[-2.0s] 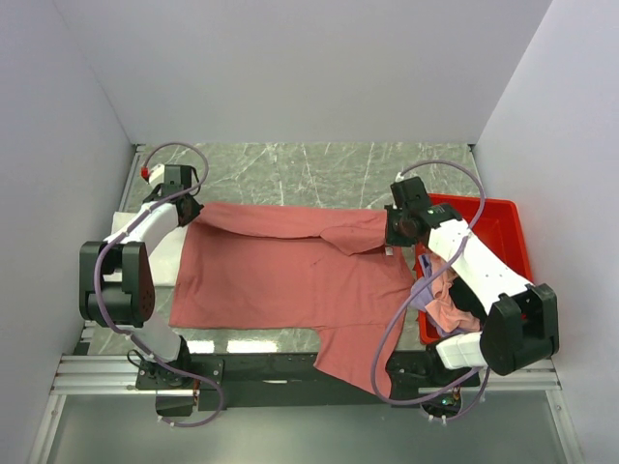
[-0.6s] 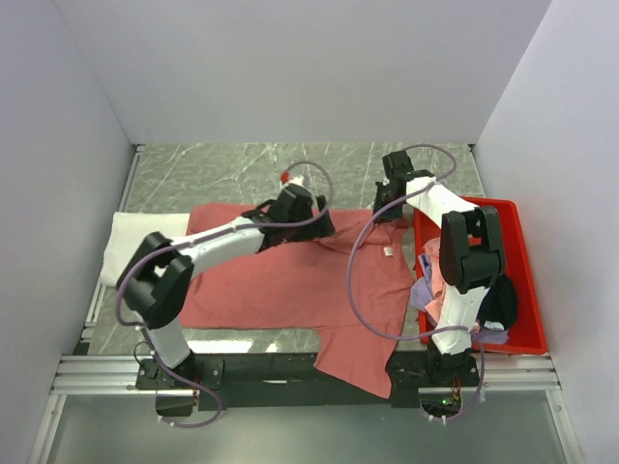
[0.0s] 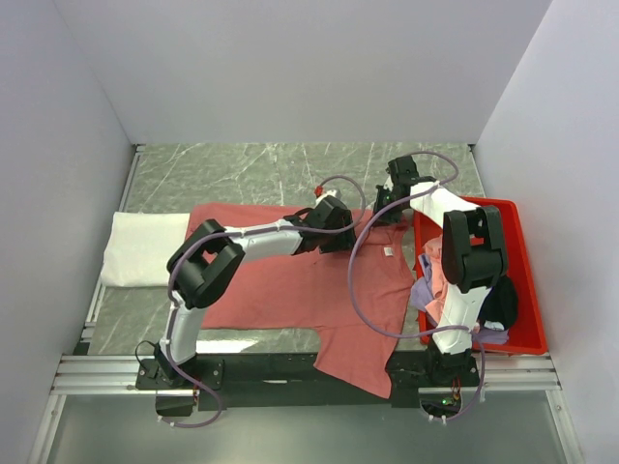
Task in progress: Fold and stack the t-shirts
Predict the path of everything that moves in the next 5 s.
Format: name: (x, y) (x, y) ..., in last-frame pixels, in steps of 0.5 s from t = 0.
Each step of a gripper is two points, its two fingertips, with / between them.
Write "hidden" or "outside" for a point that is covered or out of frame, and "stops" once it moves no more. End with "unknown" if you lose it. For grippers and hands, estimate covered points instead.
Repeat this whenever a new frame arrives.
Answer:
robot's left gripper: (340, 248)/(358, 246) (345, 247)/(357, 246) (345, 248)/(351, 249) (348, 248)/(348, 248) (342, 245)/(342, 245) (337, 258)/(337, 258) (337, 261)/(337, 261) (311, 269)/(339, 282) (280, 236)/(311, 239) (243, 226)/(271, 219) (233, 222)/(260, 212)
robot's right gripper: (371, 225)/(371, 225) (371, 226)/(371, 226) (371, 226)/(371, 226) (371, 226)/(371, 226) (375, 231)/(375, 231) (381, 251)/(381, 251) (385, 256)/(385, 256) (380, 270)/(398, 272) (366, 239)/(391, 242) (358, 232)/(383, 236) (362, 218)/(386, 224)

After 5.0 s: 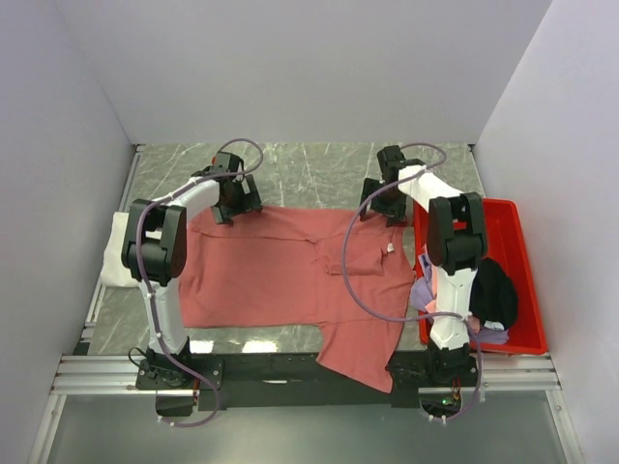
salmon-red t-shirt: (299, 276) (304, 258) (309, 242) stops
robot's left gripper: (233, 222)/(260, 213) (239, 203)/(265, 192) (238, 193)/(264, 184) (211, 198)/(239, 185) (180, 249)/(204, 229) (170, 252)/(192, 231) (182, 243)/(206, 221) (195, 288)/(217, 265) (194, 289)/(203, 280) (194, 284)/(195, 284) (195, 270)/(195, 270)
robot's right gripper: (362, 219)/(386, 225) (365, 195)/(387, 202) (367, 185)/(388, 193) (367, 181)/(392, 186) (357, 220)/(382, 224) (359, 228)/(385, 232) (359, 230)/(386, 233) (362, 248)/(388, 252) (361, 247)/(387, 251) (362, 251)/(388, 255) (349, 283)/(375, 281)

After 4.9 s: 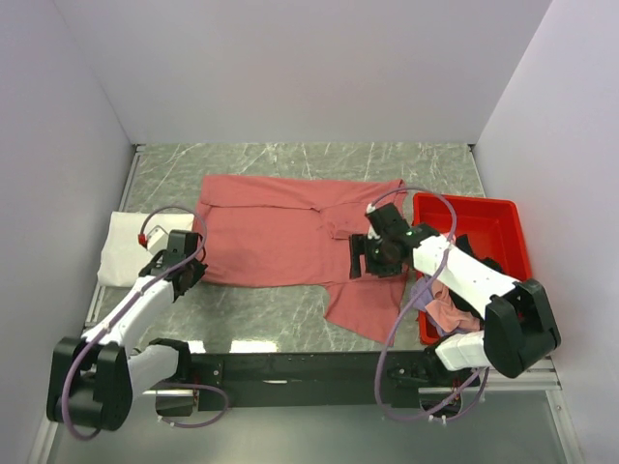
salmon-red t-shirt: (309, 242) (309, 242) (309, 241) (309, 237) (306, 230) (306, 223) (304, 217) (303, 213) stops
robot's left gripper: (195, 272)/(195, 272) (197, 268)/(197, 268) (198, 267)/(198, 267) (199, 268)/(199, 268) (202, 251)/(202, 251) (201, 235)/(201, 235) (201, 223)/(201, 223) (201, 209)/(201, 209) (198, 210)/(205, 203) (195, 207)/(216, 186) (235, 193)/(256, 175)
robot's right gripper: (351, 276)/(377, 275) (352, 338)/(377, 329) (366, 344)/(383, 339) (378, 318)/(378, 318) (375, 260)/(375, 260) (377, 224)/(377, 224) (376, 197)/(376, 197) (373, 181)/(373, 181) (370, 174)/(370, 174) (362, 183)/(383, 185) (350, 226)/(375, 232)

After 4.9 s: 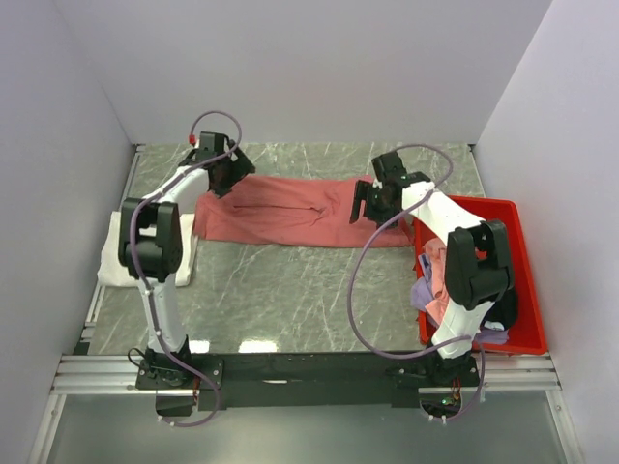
salmon-red t-shirt: (303, 212) (303, 212) (309, 220) (309, 253) (309, 260) (309, 260) (309, 260) (309, 259) stops
robot's left gripper: (231, 190)/(253, 172) (239, 212)/(260, 194) (277, 257)/(299, 240) (309, 306)/(338, 294) (284, 297)/(314, 285) (229, 303)/(255, 283) (225, 299)/(251, 279) (222, 286)/(246, 264) (229, 278)/(253, 259) (236, 305)/(259, 287) (250, 345)/(271, 332)
robot's right gripper: (351, 221)/(376, 227) (344, 219)/(368, 226) (341, 193)/(364, 198) (308, 184)/(330, 188) (308, 173)/(333, 175) (308, 218)/(336, 216) (302, 232)/(329, 229) (302, 222)/(328, 220) (303, 219)/(330, 217) (318, 309)/(344, 294) (334, 348)/(355, 332)

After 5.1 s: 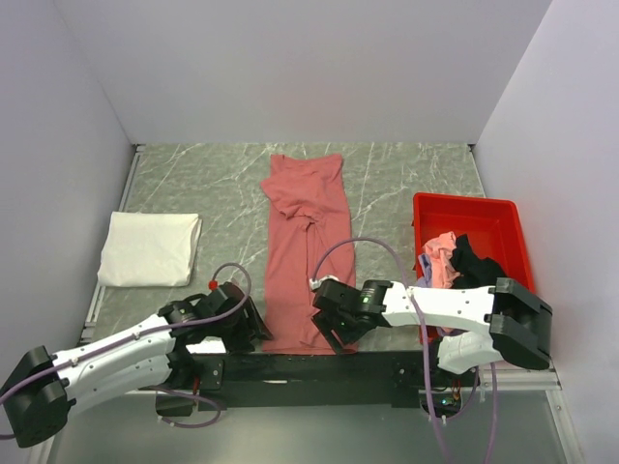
salmon-red t-shirt: (309, 254) (309, 254) (309, 254) (308, 257) (307, 262) (307, 254) (308, 237) (308, 230) (308, 225) stops
robot's left gripper: (253, 348)/(271, 337) (262, 349)/(271, 344) (266, 348)/(266, 348) (263, 349)/(263, 349) (259, 357)/(259, 357) (270, 324)/(270, 324) (270, 274)/(270, 274) (270, 244)/(270, 244) (270, 230)/(270, 230) (274, 229)/(274, 229) (260, 231)/(286, 217)
robot's right gripper: (334, 349)/(354, 333) (341, 347)/(354, 338) (350, 345)/(355, 342) (355, 353)/(357, 351) (352, 362)/(352, 362) (346, 324)/(346, 324) (344, 284)/(344, 284) (345, 250)/(345, 250) (346, 236)/(346, 236) (345, 234)/(345, 234) (331, 224)/(355, 224)

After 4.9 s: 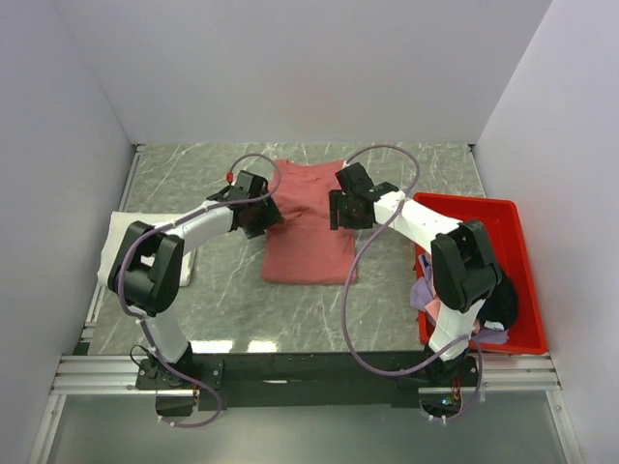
salmon-red t-shirt: (309, 223) (309, 223) (309, 223) (309, 223) (309, 223) (309, 223) (309, 223) (309, 223) (308, 224) (307, 229) (307, 251)
robot's left gripper: (265, 232)/(282, 222) (252, 231)/(278, 215) (226, 278)/(252, 258) (222, 283)/(246, 263) (227, 284)/(252, 265) (245, 283)/(264, 270) (259, 281)/(266, 275) (267, 277)/(267, 277) (264, 278)/(264, 278) (259, 279)/(259, 279) (242, 277)/(242, 277)
robot's right gripper: (334, 228)/(354, 227) (329, 230)/(354, 230) (270, 246)/(292, 242) (245, 227)/(266, 224) (259, 208)/(283, 206) (323, 229)/(350, 232) (339, 254)/(365, 258) (340, 268)/(363, 273) (347, 281)/(354, 283) (346, 287)/(346, 287) (340, 304)/(340, 304)

